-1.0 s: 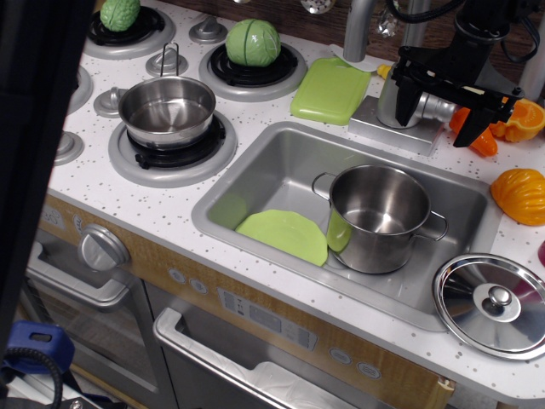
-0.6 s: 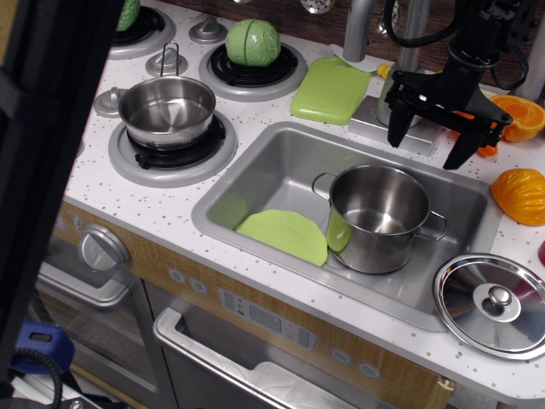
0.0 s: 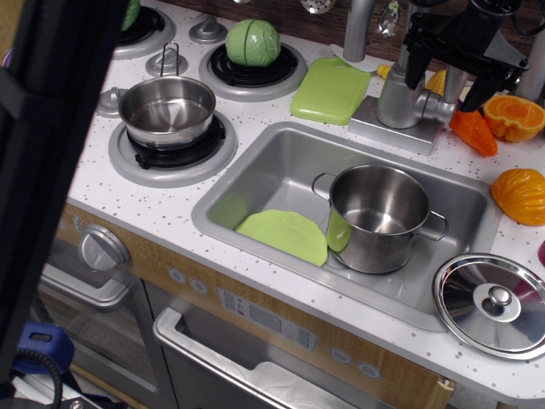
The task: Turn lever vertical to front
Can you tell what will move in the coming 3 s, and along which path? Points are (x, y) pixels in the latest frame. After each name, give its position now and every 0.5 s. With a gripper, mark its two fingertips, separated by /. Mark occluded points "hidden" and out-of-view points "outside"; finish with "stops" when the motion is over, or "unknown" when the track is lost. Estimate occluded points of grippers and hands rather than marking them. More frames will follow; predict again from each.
silver faucet lever: (452, 88) (452, 88) (452, 88) (451, 90) (449, 95) (442, 114) (438, 124)
black robot gripper: (411, 88)/(465, 112) (425, 83)/(478, 107) (431, 78)/(483, 102) (433, 82)/(475, 102) (430, 93)/(462, 106) (421, 124)/(451, 137) (416, 141)/(446, 152)

